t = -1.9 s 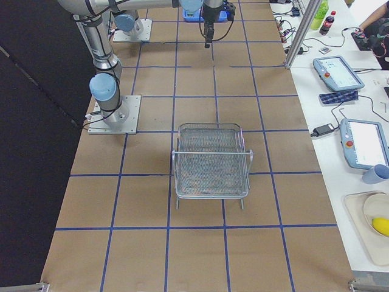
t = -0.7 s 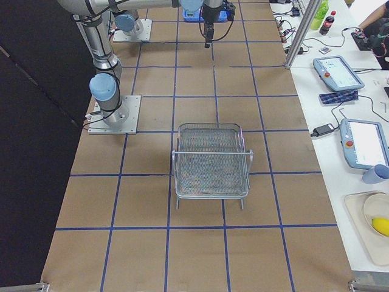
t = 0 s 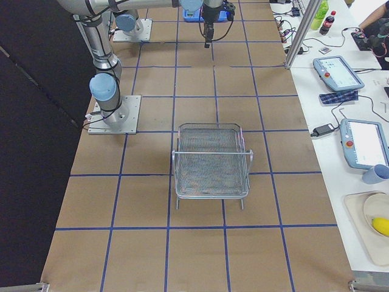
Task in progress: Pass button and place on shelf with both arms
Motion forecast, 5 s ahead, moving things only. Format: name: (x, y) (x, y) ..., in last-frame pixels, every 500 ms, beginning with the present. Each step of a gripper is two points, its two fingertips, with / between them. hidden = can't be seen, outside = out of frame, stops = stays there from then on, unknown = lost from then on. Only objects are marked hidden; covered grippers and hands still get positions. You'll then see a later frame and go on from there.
robot's left gripper: outside outside outside outside outside outside outside (207, 1)/(218, 2) (206, 4)/(217, 5) (208, 6)/(215, 6) (210, 3)/(215, 3)

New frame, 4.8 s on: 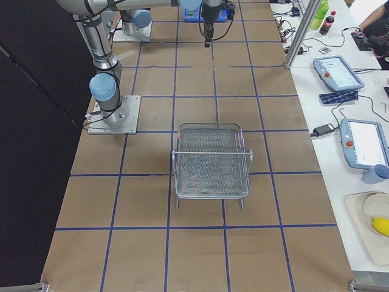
robot's left gripper: (210, 5)/(215, 5) outside outside (214, 13)/(221, 13) (206, 27)/(213, 27) (202, 31)/(209, 31) (201, 32)/(208, 31) (199, 33)/(207, 32) stops
robot's right gripper: (206, 35)/(207, 47) (209, 39)/(209, 50) (217, 57)/(213, 71) (221, 59)/(217, 77) (214, 37)/(210, 57) (216, 27)/(212, 47) (210, 29)/(205, 48) (203, 24)/(199, 43) (202, 24)/(198, 41) (202, 27)/(200, 35) (202, 27)/(201, 34)

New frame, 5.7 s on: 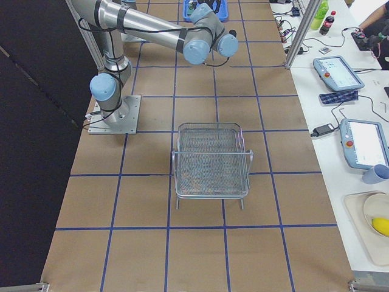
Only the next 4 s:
red push button: hidden (213, 62) (219, 98) (211, 134) (203, 144) stops
robot's left gripper: (202, 26)/(211, 24) (215, 10)/(223, 10) outside outside outside stops
robot's right gripper: (204, 29)/(203, 36) (211, 58)/(212, 64) (220, 98)/(221, 103) (211, 130)/(212, 137) (209, 131)/(209, 147) (212, 115)/(213, 133) (206, 67)/(210, 81) (200, 34)/(202, 46) (200, 29)/(201, 40)

